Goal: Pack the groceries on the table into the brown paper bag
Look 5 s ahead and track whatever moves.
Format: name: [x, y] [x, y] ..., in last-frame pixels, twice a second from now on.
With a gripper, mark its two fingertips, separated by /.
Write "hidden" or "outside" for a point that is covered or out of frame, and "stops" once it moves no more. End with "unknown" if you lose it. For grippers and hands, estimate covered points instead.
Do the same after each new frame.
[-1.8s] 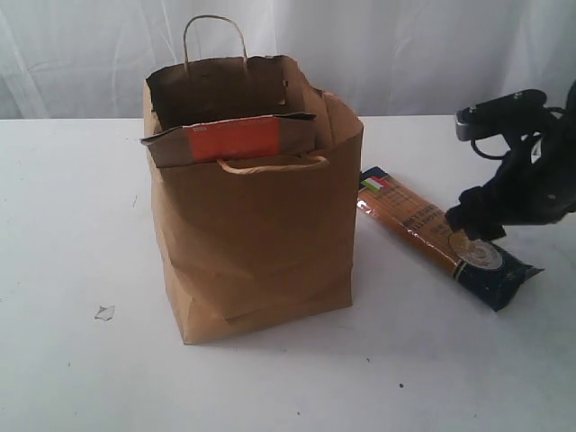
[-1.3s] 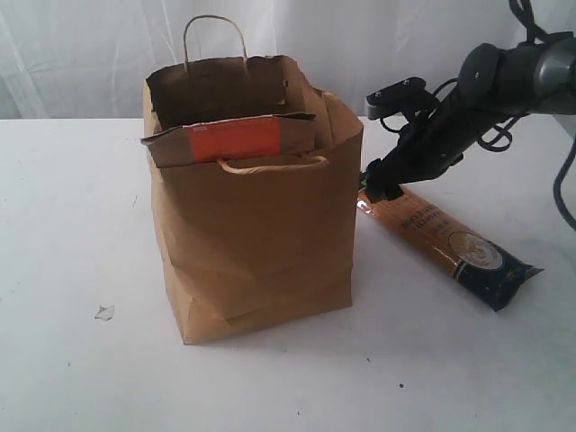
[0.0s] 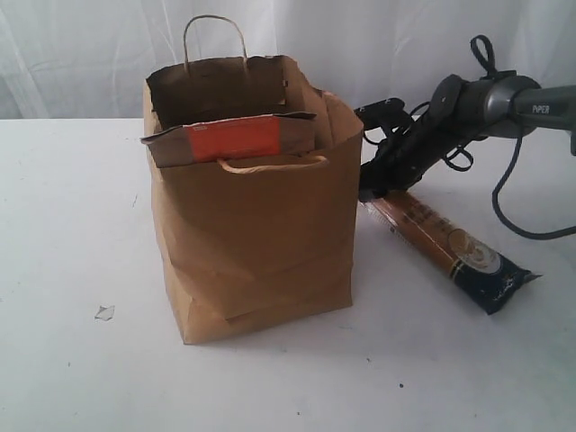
spaghetti packet: [445, 241] [449, 207] [448, 164] [439, 107] [432, 58] [401, 32] [336, 28] [283, 35] [245, 43] [216, 43] [212, 63]
brown pouch with orange label: [238, 175] [238, 175] [238, 175] [238, 175] [238, 175] [238, 175] [238, 175] [238, 177] [239, 181] [239, 181] [232, 158]
robot's right gripper: [359, 198]/[380, 189] [398, 154]/[418, 148] [439, 46]/[466, 39] outside outside outside outside outside outside outside outside

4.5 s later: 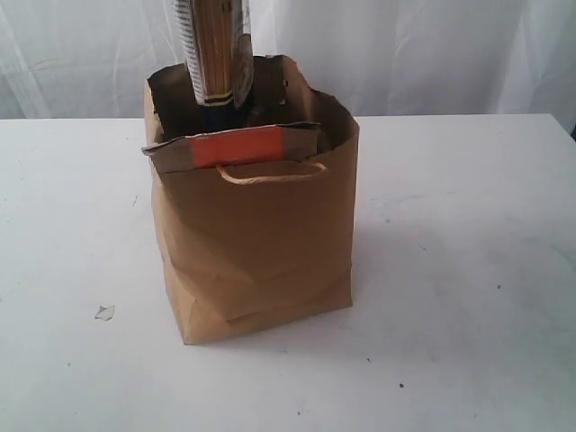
spaghetti packet: [216, 43] [212, 63] [229, 80] [239, 98] [241, 100] [245, 105] [249, 108] [262, 96] [304, 95] [317, 108] [328, 115]
brown paper bag: [253, 203] [256, 203] [254, 205] [253, 208] [251, 208] [243, 207] [238, 205] [238, 204] [238, 203] [239, 203] [242, 202]
brown pouch with orange label: [239, 181] [232, 158] [244, 168] [256, 180] [254, 180] [243, 180] [236, 181] [238, 172] [228, 166] [223, 166] [221, 164]
robot's right gripper: outside outside [223, 0]/outside [243, 53]/[264, 43] [243, 62]/[264, 51] [260, 92]/[281, 82] [268, 88]/[289, 78] [290, 67]/[311, 54] [338, 56]/[357, 32] [362, 87]/[376, 62] [378, 116]/[389, 94]

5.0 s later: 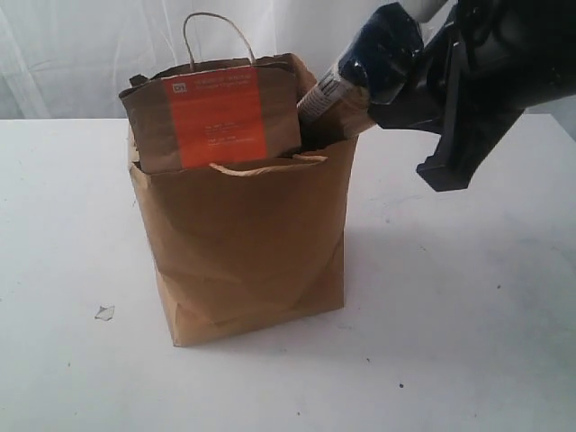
spaghetti packet: [328, 115] [308, 104] [289, 90] [267, 72] [268, 59] [241, 65] [221, 74] [229, 97] [229, 99] [195, 136] [146, 184]
brown paper bag: [242, 202] [239, 203] [237, 203] [237, 203] [239, 203] [239, 203] [238, 203] [240, 203] [240, 203] [238, 207] [232, 212]
brown pouch with orange label: [221, 164] [210, 163] [201, 163] [197, 163] [213, 162] [209, 167] [203, 172] [203, 169] [205, 171] [184, 174] [152, 175]
robot's right gripper: [378, 116]/[389, 94] [368, 85]/[378, 69] [289, 46]/[296, 33] [273, 6]/outside outside outside [202, 8]/outside [236, 55]/[240, 47] [239, 70]/[243, 62] [243, 134]/[262, 97] [250, 150]/[274, 101]

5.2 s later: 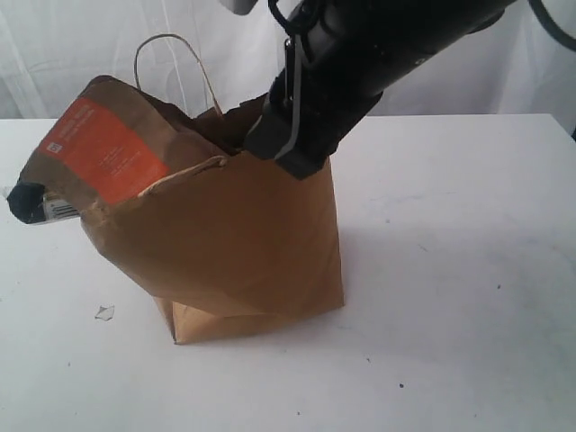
robot's right gripper: [253, 150]/[276, 101] [249, 106]/[276, 59] outside [517, 311]/[517, 311] [519, 360]/[519, 360] [544, 365]/[544, 365] [544, 366]/[544, 366] [531, 370]/[531, 370] [540, 349]/[540, 349] outside outside

